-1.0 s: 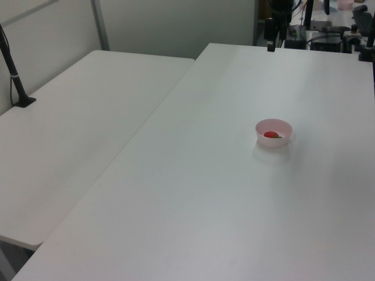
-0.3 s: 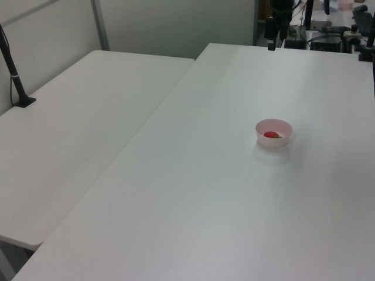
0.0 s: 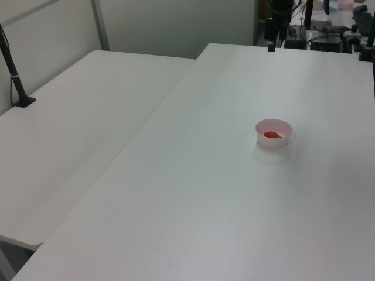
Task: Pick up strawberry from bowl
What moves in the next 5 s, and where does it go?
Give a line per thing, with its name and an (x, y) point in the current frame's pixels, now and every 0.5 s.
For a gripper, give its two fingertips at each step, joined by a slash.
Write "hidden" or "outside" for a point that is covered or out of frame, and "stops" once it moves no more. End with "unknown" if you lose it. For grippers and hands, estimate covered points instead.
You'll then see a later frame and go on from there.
red strawberry: (272, 136) (272, 136) (272, 136) (272, 136) (272, 136) (272, 136) (273, 134) (276, 124) (272, 107) (268, 93) (263, 99)
gripper: (282, 40)/(272, 51) (281, 66)/(277, 79) (277, 104)/(267, 116) (278, 117)/(265, 129) (278, 126)/(266, 136) (277, 129)/(265, 139) (278, 133)/(267, 141) (278, 126)/(270, 132) (274, 107)/(268, 113) (268, 93)/(265, 99) (265, 98)/(261, 104)

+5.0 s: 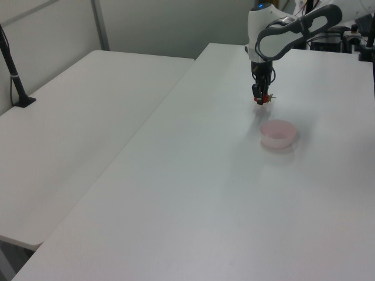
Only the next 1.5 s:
gripper: (265, 98)/(261, 104) (264, 89)/(256, 100) (265, 67)/(258, 79) (278, 47)/(269, 60)

